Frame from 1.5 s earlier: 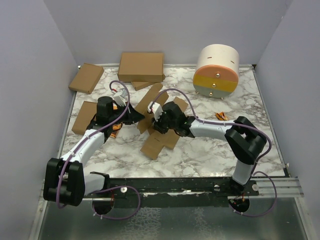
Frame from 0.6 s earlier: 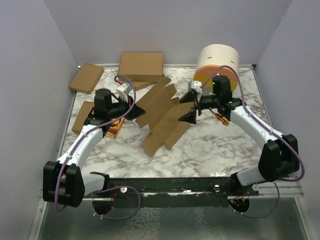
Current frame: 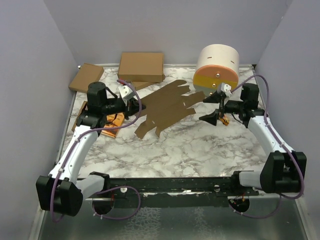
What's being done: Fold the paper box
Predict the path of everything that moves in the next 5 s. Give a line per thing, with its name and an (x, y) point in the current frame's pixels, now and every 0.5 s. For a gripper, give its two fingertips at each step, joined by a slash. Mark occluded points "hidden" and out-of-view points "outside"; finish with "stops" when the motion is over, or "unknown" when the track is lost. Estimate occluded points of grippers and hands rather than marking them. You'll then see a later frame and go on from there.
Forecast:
brown cardboard box blank with flaps: (166, 107) (167, 109) (167, 112) (170, 118) (170, 124) (170, 128) stops
robot's left gripper: (146, 106)/(146, 106) (150, 109)/(150, 109) (150, 109)/(150, 109) (155, 114)/(155, 114) (157, 117)/(157, 117) (157, 122)/(157, 122) (157, 123)/(157, 123) (157, 122)/(157, 122) (158, 119)/(159, 119) (161, 124)/(162, 124) (162, 126)/(162, 126)
robot's right gripper: (199, 117)/(203, 101) (201, 110)/(206, 95) (201, 103)/(203, 96) (201, 109)/(202, 108) (199, 115)/(199, 114) (197, 119)/(197, 118) (198, 122)/(198, 121) (197, 123)/(197, 122) (191, 117)/(192, 116) (191, 122)/(192, 120) (193, 126)/(194, 122)

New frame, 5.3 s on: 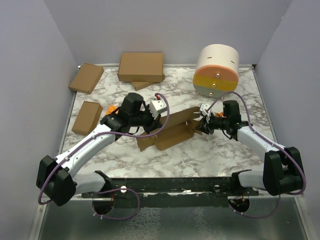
brown cardboard box blank with flaps: (170, 129) (170, 129) (167, 124) (162, 120) (161, 121) (161, 121) (161, 121) (162, 121) stops
robot's left gripper: (163, 126)/(163, 126) (163, 127)/(163, 127) (160, 121)/(160, 121) (152, 114)/(152, 114) (152, 121)/(152, 121) (152, 123)/(152, 123) (152, 124)/(152, 124) (152, 124)/(152, 124) (152, 125)/(152, 125) (153, 125)/(153, 125) (154, 123)/(154, 123)
robot's right gripper: (195, 128)/(196, 125) (197, 127)/(198, 127) (192, 122)/(192, 121) (182, 117)/(183, 116) (181, 120)/(182, 119) (180, 125)/(182, 122) (183, 125)/(186, 120) (192, 121)/(193, 114) (191, 112)/(194, 102) (189, 107)/(191, 99) (190, 112)/(190, 111)

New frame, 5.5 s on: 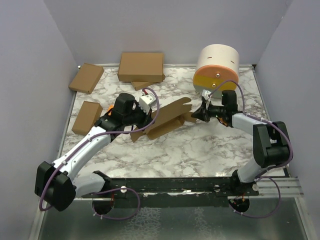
robot's right gripper: (191, 115)/(191, 115) (187, 119)/(187, 118) (184, 119)/(186, 116) (188, 114)/(191, 108) (192, 91)/(192, 90) (184, 95)/(184, 94) (183, 111)/(183, 108) (182, 121)/(182, 117) (181, 119)/(181, 115) (179, 124)/(180, 119) (179, 119)/(180, 113)

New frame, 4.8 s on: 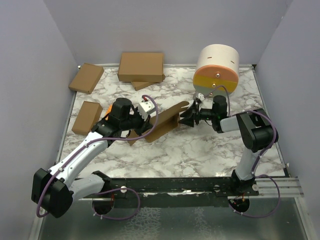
brown cardboard box blank with flaps: (159, 122) (159, 122) (159, 123) (159, 123) (159, 123) (162, 123) (165, 123) (175, 130) (178, 133) stops
robot's left gripper: (154, 126)/(154, 126) (154, 126)/(154, 126) (155, 128)/(155, 128) (155, 128)/(155, 128) (154, 127)/(154, 127) (149, 119)/(152, 122) (136, 107)/(150, 115) (137, 110)/(150, 114) (146, 111)/(156, 113) (161, 121)/(164, 121) (163, 123)/(163, 123)
robot's right gripper: (179, 121)/(180, 116) (178, 118)/(179, 113) (176, 121)/(178, 115) (176, 119)/(177, 117) (174, 118)/(175, 117) (174, 116)/(175, 115) (178, 112)/(178, 111) (191, 122)/(191, 121) (195, 125)/(196, 124) (195, 126)/(196, 125) (195, 129)/(197, 127)

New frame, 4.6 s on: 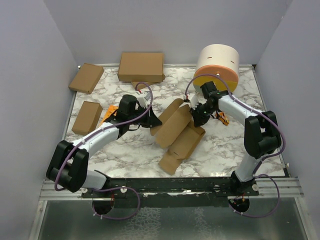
brown cardboard box blank with flaps: (178, 134) (178, 134) (179, 134) (178, 131) (178, 131) (178, 130) (177, 130) (177, 130) (177, 130) (177, 128) (176, 120)
robot's left gripper: (162, 123)/(162, 123) (163, 123)/(163, 123) (163, 122)/(163, 122) (164, 121)/(164, 121) (164, 121)/(164, 121) (164, 121)/(164, 121) (164, 120)/(164, 120) (164, 119)/(164, 119) (164, 119)/(164, 119) (164, 118)/(164, 118) (163, 113)/(164, 113)
robot's right gripper: (195, 126)/(196, 125) (196, 131)/(197, 129) (199, 128)/(199, 127) (198, 126)/(200, 123) (198, 124)/(198, 123) (198, 123)/(199, 122) (197, 128)/(200, 124) (198, 126)/(200, 124) (195, 126)/(200, 118) (211, 115)/(212, 115) (210, 123)/(210, 123)

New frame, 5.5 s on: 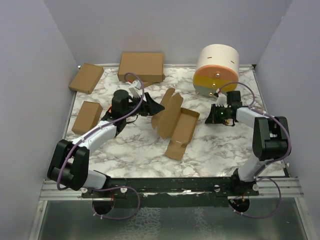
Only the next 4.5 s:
robot's left gripper: (158, 107)/(164, 107) (161, 103)/(163, 102) (147, 95)/(147, 95) (165, 109)/(165, 109) (177, 110)/(177, 110) (179, 110)/(179, 110) (179, 109)/(179, 109) (155, 95)/(161, 94) (136, 95)/(149, 100) (140, 116)/(151, 120)
robot's right gripper: (206, 122)/(206, 122) (206, 122)/(206, 122) (205, 123)/(206, 123) (202, 119)/(202, 119) (195, 116)/(196, 116) (194, 116)/(195, 116) (196, 115)/(197, 114) (198, 113)/(204, 107) (202, 121)/(206, 107) (189, 112)/(193, 100)

